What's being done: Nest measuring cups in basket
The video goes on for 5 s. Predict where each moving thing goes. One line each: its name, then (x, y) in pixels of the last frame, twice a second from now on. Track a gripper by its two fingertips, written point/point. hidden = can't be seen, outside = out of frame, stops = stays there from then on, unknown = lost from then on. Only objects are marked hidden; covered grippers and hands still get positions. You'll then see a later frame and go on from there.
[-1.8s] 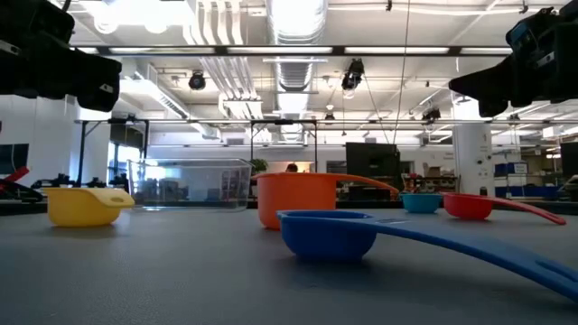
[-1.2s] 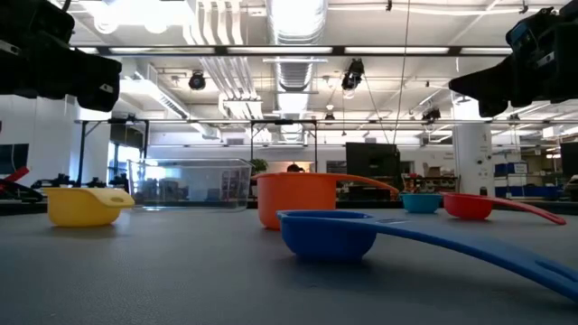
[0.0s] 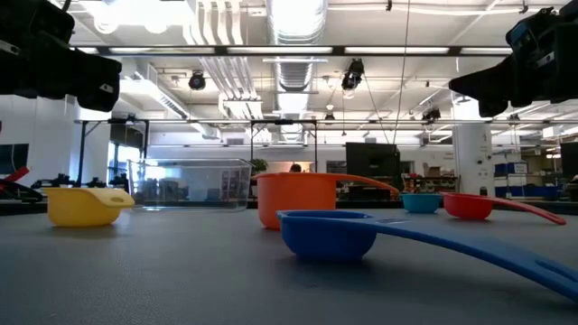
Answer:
robot's left gripper: (117, 69)/(117, 69) (117, 69)/(117, 69) (117, 69)/(117, 69) (117, 69)/(117, 69) (117, 69)/(117, 69) (117, 69)/(117, 69) (117, 69)/(117, 69) (117, 69)/(117, 69) (117, 69)/(117, 69) (117, 69)/(117, 69) outside

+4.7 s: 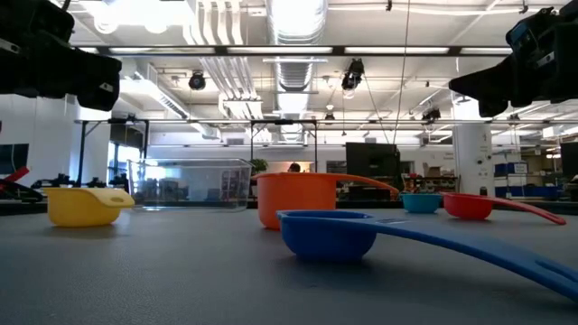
green measuring cup: hidden hidden hidden hidden hidden hidden hidden hidden hidden (274, 147) (284, 95)
robot's left gripper: (118, 67)/(118, 67) outside outside (271, 12)/(271, 12) (294, 84)/(294, 84) (283, 139)/(284, 138) (289, 136)/(297, 136) (295, 187)/(301, 195) (298, 202)/(301, 208) (279, 166)/(280, 166) (303, 78)/(303, 78)

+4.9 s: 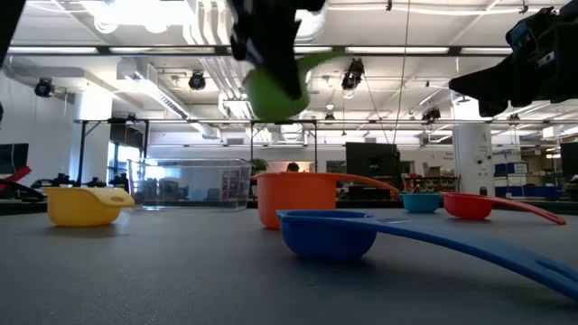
green measuring cup: (282, 89) (291, 119) (301, 148) (304, 190) stops
robot's left gripper: (291, 93)/(292, 93) (311, 134)/(311, 134) (314, 149)/(316, 148) (311, 150)/(319, 144) (325, 61)/(333, 48) (266, 30)/(267, 10) (230, 28)/(227, 7) (237, 12)/outside (238, 18)/outside stops
robot's right gripper: (452, 95)/(452, 95) (452, 95)/(452, 95) (452, 95)/(452, 95) (452, 95)/(452, 95) (452, 95)/(452, 95) (452, 95)/(452, 95) (452, 96)/(452, 96) (452, 96)/(452, 96) (452, 96)/(452, 96) (452, 96)/(452, 96) (449, 130)/(449, 130)

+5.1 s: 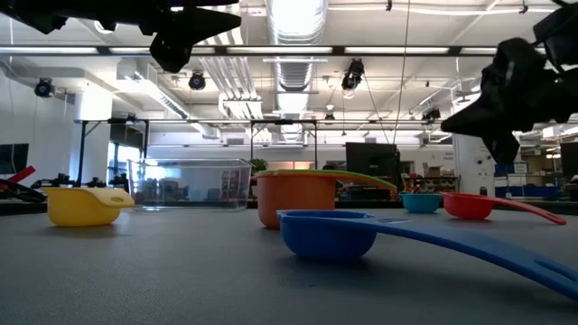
robot's left gripper: (238, 20)/(237, 1) (239, 24)/(238, 6) (240, 29)/(239, 12) (240, 32)/(239, 15) (239, 35)/(238, 19) (239, 36)/(238, 19) (238, 35)/(238, 18) (238, 39)/(237, 21) stops
robot's right gripper: (447, 138)/(447, 138) (435, 118)/(435, 118) outside (416, 33)/(416, 33) (497, 38)/(497, 38) outside outside outside outside outside outside

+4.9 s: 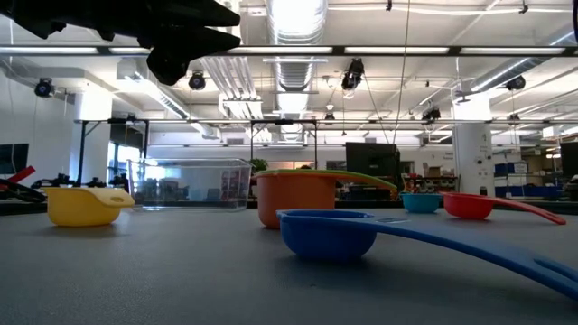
purple measuring cup: hidden hidden hidden hidden hidden (372, 71) (359, 88) (337, 117) (315, 145) (306, 163) (305, 175)
robot's left gripper: (237, 41)/(237, 23) (237, 41)/(237, 23) (237, 41)/(237, 23) (237, 41)/(237, 23) (237, 41)/(237, 24) (237, 43)/(236, 25) (214, 38)/(211, 21) (212, 38)/(208, 23) (213, 34)/(211, 24) (204, 39)/(202, 29) (180, 93)/(180, 84)
robot's right gripper: outside outside outside outside outside (401, 76)/(401, 77) (313, 99)/(313, 99) (302, 148)/(302, 148) (301, 147)/(301, 147) (304, 138)/(296, 142) (326, 101)/(319, 109)

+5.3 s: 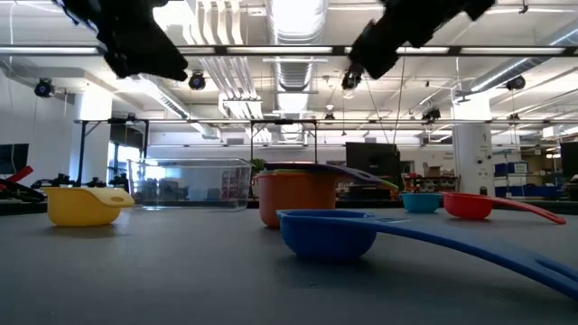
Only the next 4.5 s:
yellow measuring cup: (87, 206) (87, 206) (87, 206) (87, 206) (135, 155) (227, 89) (290, 137) (304, 169) (304, 172) (304, 175)
robot's left gripper: (183, 78)/(184, 68) (145, 106)/(138, 102) (108, 159)/(101, 157) (97, 190)/(90, 190) (124, 167)/(124, 167) (220, 81)/(220, 80) (285, 132)/(285, 132) (284, 163)/(285, 161) (270, 134)/(272, 126) (245, 50)/(245, 40)
robot's right gripper: (364, 39)/(352, 53) (385, 54)/(380, 62) (376, 73)/(371, 80) (374, 91)/(370, 96) (374, 90)/(371, 94) (374, 86)/(371, 90) (394, 60)/(391, 64) (397, 61)/(394, 66) (397, 81)/(396, 85) (412, 118)/(413, 120)

